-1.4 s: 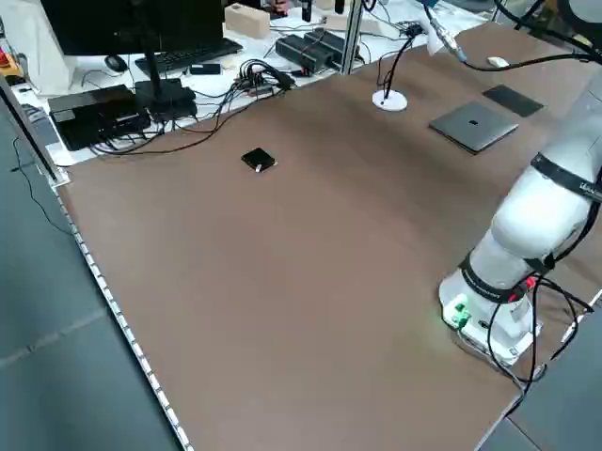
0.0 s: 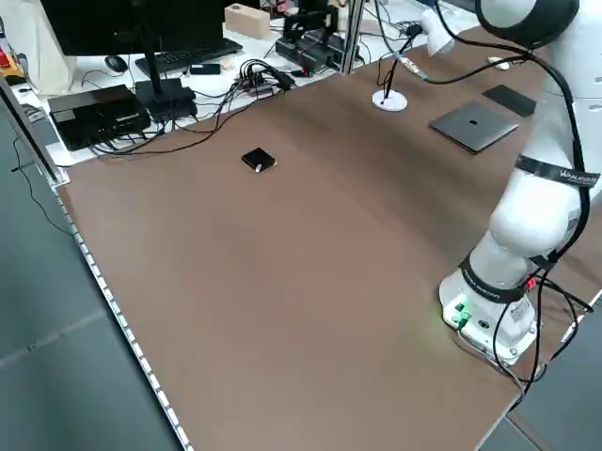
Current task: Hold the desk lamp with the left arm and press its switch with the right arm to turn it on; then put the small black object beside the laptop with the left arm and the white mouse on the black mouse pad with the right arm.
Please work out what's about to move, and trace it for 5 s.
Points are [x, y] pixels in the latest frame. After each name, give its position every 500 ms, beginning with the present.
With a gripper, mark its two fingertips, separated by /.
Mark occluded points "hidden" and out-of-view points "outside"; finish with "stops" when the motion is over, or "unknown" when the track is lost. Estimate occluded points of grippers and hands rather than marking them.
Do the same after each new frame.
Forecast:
left gripper: [294, 51]/[326, 43] [318, 66]/[348, 59] [341, 81]/[370, 75] [356, 91]/[384, 84] [365, 97]/[391, 89] [372, 102]/[397, 93] [375, 105]/[399, 95] [377, 106]/[401, 97] stops
right gripper: outside outside outside outside outside [447, 72]/[463, 66] [433, 76]/[447, 70] [420, 81]/[431, 77] [408, 87]/[414, 85] [404, 90]/[408, 88] [400, 93]/[403, 92]

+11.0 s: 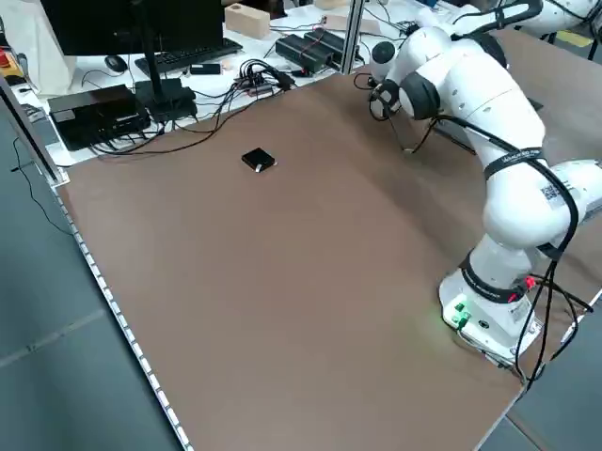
left gripper: [381, 105]/[399, 97] [381, 105]/[399, 97] [380, 105]/[400, 97] [377, 106]/[402, 96] [366, 99]/[391, 89] [356, 91]/[381, 82] [342, 85]/[368, 76] [319, 80]/[347, 73] [295, 84]/[324, 78] [271, 119]/[298, 110] [251, 149]/[277, 138]
right gripper: [395, 99]/[398, 98] [395, 99]/[398, 98] [400, 92]/[404, 91] [414, 75]/[418, 73] outside outside outside outside outside outside [495, 40]/[515, 44]

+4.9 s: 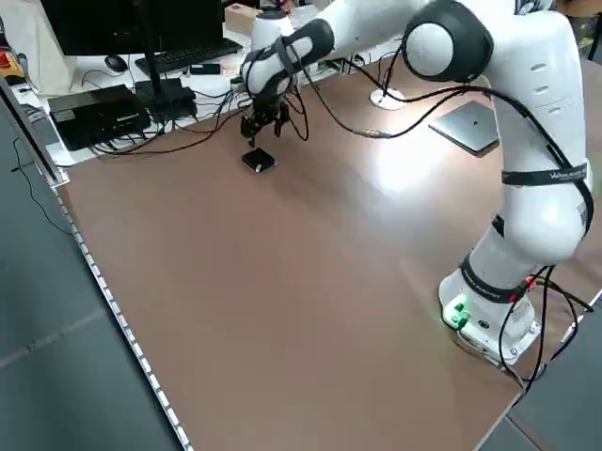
small black box: [259, 160] [259, 160] [259, 160] [259, 160] [259, 160] [257, 152] [277, 143] [330, 138] [383, 133] [404, 137] [419, 143]
left gripper: [252, 147]/[277, 136] [248, 157]/[273, 147] [245, 166]/[269, 155] [246, 168]/[269, 157] [248, 170]/[268, 159] [248, 160]/[267, 151] [269, 151]/[287, 142] [323, 144]/[338, 135] [377, 138]/[389, 128] [399, 141]/[410, 132] [414, 148]/[424, 138]
right gripper: [496, 38]/[515, 41] [492, 49]/[511, 54] [489, 58]/[508, 64] [491, 61]/[506, 62] [493, 64]/[504, 60] [500, 63]/[511, 58] [505, 68]/[517, 62] [506, 83]/[517, 77] [506, 98]/[518, 92] [507, 93]/[521, 86] [508, 83]/[524, 76]

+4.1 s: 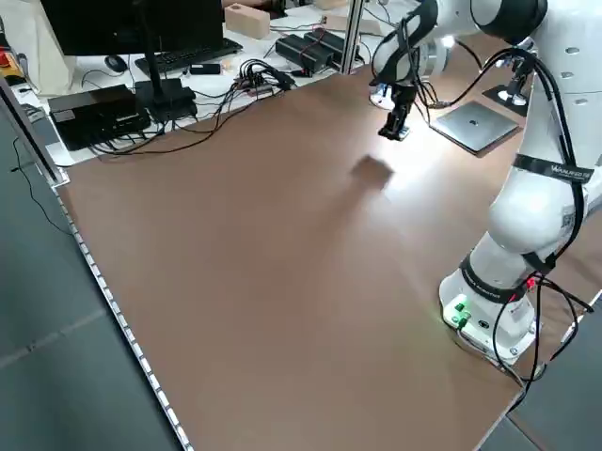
small black box: [393, 132] [407, 138] [421, 144] [432, 150] stops
left gripper: [388, 136]/[399, 127] [402, 143]/[413, 133] [416, 149]/[427, 140] [427, 155]/[439, 145] [420, 157]/[436, 145] [401, 147]/[418, 136] [376, 118]/[396, 109] [342, 60]/[369, 54] [340, 44]/[367, 37] [337, 28]/[366, 20] [334, 11]/[365, 4]
right gripper: [506, 101]/[518, 95] [507, 91]/[522, 84] [508, 81]/[525, 73] [510, 68]/[529, 60] [515, 46]/[535, 39] outside outside outside outside outside outside

